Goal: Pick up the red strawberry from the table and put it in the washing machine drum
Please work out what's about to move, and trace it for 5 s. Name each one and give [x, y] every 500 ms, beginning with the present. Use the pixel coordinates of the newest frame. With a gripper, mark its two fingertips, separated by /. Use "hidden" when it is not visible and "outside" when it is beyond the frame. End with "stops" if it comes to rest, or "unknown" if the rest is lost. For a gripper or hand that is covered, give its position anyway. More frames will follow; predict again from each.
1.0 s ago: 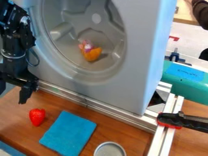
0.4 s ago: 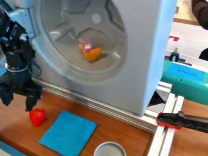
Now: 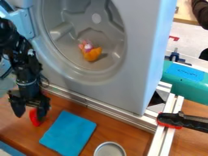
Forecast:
red strawberry: [37, 117] [37, 117] [36, 116] [34, 115] [32, 99] [56, 79] [71, 62] [83, 55] [89, 62] [87, 63] [87, 63]
black robot gripper: [19, 117]/[40, 121] [21, 121]/[40, 126] [20, 120]/[39, 125] [22, 121]/[39, 124] [19, 103]/[36, 109] [45, 82]/[62, 89] [61, 66]/[77, 72] [74, 60]/[89, 64] [81, 67]/[96, 70] [72, 75]/[90, 78] [53, 93]/[73, 100]

